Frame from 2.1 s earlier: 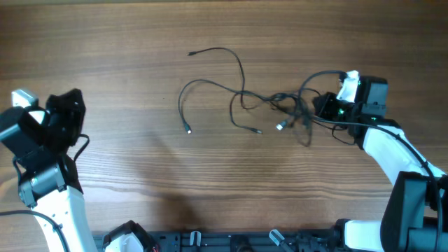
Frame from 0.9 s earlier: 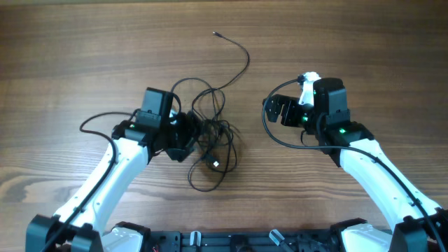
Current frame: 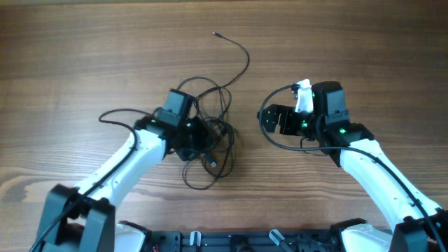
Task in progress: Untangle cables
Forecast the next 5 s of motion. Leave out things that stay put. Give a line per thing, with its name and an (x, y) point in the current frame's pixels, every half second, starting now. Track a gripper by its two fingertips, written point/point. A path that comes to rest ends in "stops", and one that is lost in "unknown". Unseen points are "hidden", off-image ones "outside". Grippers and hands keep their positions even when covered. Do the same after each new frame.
thick black cable: (207, 153) (195, 130) (195, 130) (188, 137) (182, 139) (214, 111) (244, 88) (247, 94) (243, 94) (238, 94) (231, 94)
thin black USB cable: (211, 130) (199, 119) (201, 120) (199, 123) (196, 122) (223, 102) (258, 80) (266, 78) (265, 76) (265, 76) (255, 81)
long thin black cable: (221, 98) (223, 97) (224, 102) (224, 102) (221, 103) (242, 88) (272, 69) (277, 67) (277, 67) (277, 67) (274, 71)
robot's left gripper: (210, 142)/(210, 142) (207, 120)/(207, 120) (212, 119)/(212, 119) (215, 121)/(215, 121) (222, 112)/(222, 112) (179, 107)/(179, 107) (127, 82)/(127, 82) (148, 88)/(159, 83) (204, 121)/(218, 105) (206, 114)/(206, 113) (205, 100)/(205, 100)
robot's right gripper: (258, 115)/(283, 117) (226, 109)/(244, 104) (204, 123)/(221, 123) (207, 115)/(226, 119) (194, 122)/(213, 127) (221, 95)/(236, 106) (308, 82)/(320, 102) (305, 86)/(317, 100) (284, 89)/(296, 97) (247, 94)/(266, 94) (260, 82)/(281, 83)

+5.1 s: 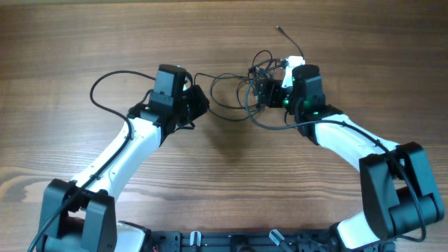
thick black cable: (230, 94) (230, 96) (143, 84) (106, 79) (68, 73) (49, 68) (56, 63) (50, 70) stops
thin black USB cable: (253, 83) (253, 83) (281, 83) (286, 85) (290, 88) stops
long thin black cable: (273, 71) (273, 71) (290, 83) (294, 85) (297, 88) stops
robot's left gripper: (208, 102)/(208, 102) (208, 104)/(208, 104) (108, 83)/(108, 83) (54, 75)/(54, 75) outside (47, 59)/(47, 59) (59, 60)/(73, 35) (148, 60)/(171, 42) (238, 97)/(268, 100) (255, 92)/(285, 98) (268, 103)/(269, 103)
robot's right gripper: (256, 83)/(277, 83) (257, 85)/(258, 85) (340, 85)/(341, 85) (339, 95)/(340, 96) (297, 93)/(322, 104) (277, 104)/(303, 112) (269, 107)/(296, 113) (305, 95)/(336, 111) (325, 99)/(348, 125) (317, 102)/(345, 123) (314, 102)/(342, 123)

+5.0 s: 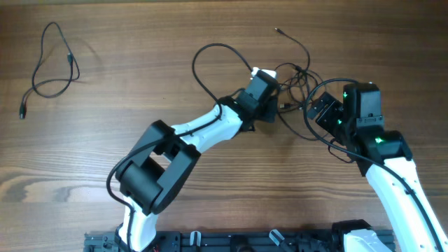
thin black USB cable: (293, 90) (268, 88) (236, 82) (200, 72) (191, 73) (199, 76) (198, 77) (159, 87) (124, 94) (65, 139) (19, 151)
long thin black cable: (300, 90) (278, 91) (257, 91) (235, 90) (234, 90) (234, 91) (236, 92) (251, 100) (275, 110) (287, 115) (305, 112)
robot's left gripper: (268, 103)/(269, 103) (247, 81)/(247, 81) (250, 74)/(250, 74) (188, 38)/(188, 38) (171, 29)/(171, 29) (191, 36)/(191, 36) (192, 40)/(192, 40) (127, 50)/(127, 50) (36, 43)/(36, 42) outside outside
robot's right gripper: (314, 102)/(342, 123) (282, 102)/(309, 113) (269, 92)/(294, 98) (261, 107)/(285, 115) (234, 113)/(248, 111) (232, 85)/(253, 91) (216, 92)/(226, 96) (284, 77)/(284, 77) (323, 111)/(323, 111) (358, 120)/(358, 120) (383, 133)/(384, 133)

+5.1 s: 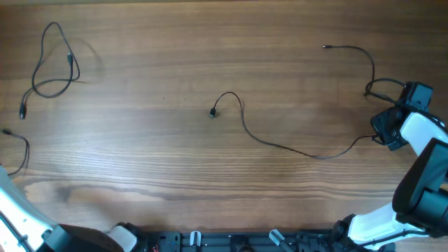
thin black USB cable: (10, 154) (25, 139) (42, 122) (43, 126) (50, 141) (50, 144) (46, 139) (42, 138) stops
long thin black cable: (308, 112) (307, 113) (302, 115) (294, 115) (294, 115) (288, 115) (278, 114) (269, 114) (265, 115) stops
robot's left gripper: outside (12, 115)/(12, 113) (52, 157)/(47, 122) (51, 169)/(44, 136) (50, 167)/(50, 167) (39, 197)/(39, 197) (51, 173)/(39, 141) (78, 120)/(79, 87) (155, 104)/(175, 79) (222, 100)/(246, 83) (236, 93)/(257, 76)
robot's right gripper: (383, 132)/(383, 133) (376, 128)/(376, 128) (335, 118)/(336, 118) (309, 115)/(309, 115) (308, 117)/(308, 117) (307, 117)/(307, 117) (288, 119)/(288, 119) (258, 94)/(275, 98) (311, 91)/(340, 109) (318, 100)/(347, 120) (314, 101)/(343, 120)

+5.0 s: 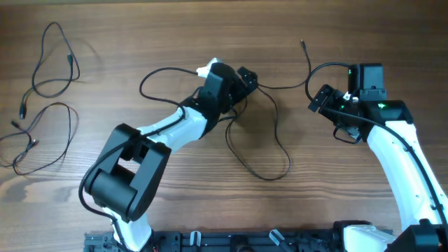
long thin black cable: (265, 115) (262, 113) (216, 90) (148, 66) (137, 74) (132, 76) (135, 74) (139, 74) stops
robot's left gripper: (236, 93)/(257, 76) (249, 87)/(257, 80) (211, 49)/(211, 49) (155, 24)/(155, 24) (124, 26)/(124, 26) (131, 39)/(132, 39) (122, 21)/(153, 8) (87, 46)/(127, 32) (69, 119)/(111, 100) (80, 176)/(122, 157) (63, 217)/(105, 201)

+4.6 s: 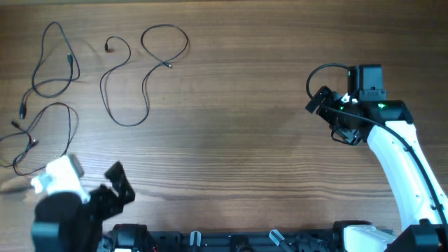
robot's left gripper: (77, 182)/(119, 164) (62, 222)/(105, 207) (56, 206)/(99, 193) (96, 154)/(124, 138) (110, 143)/(137, 130) (111, 140)/(143, 131) (111, 140)/(143, 131) (120, 135)/(155, 132) stops
robot's right gripper: (309, 103)/(336, 125) (309, 103)/(336, 125) (309, 103)/(336, 124) (309, 103)/(336, 124) (309, 103)/(336, 124) (309, 103)/(336, 124) (309, 103)/(336, 124) (309, 103)/(336, 124) (309, 103)/(336, 124) (311, 102)/(337, 124) (325, 130)/(350, 147)

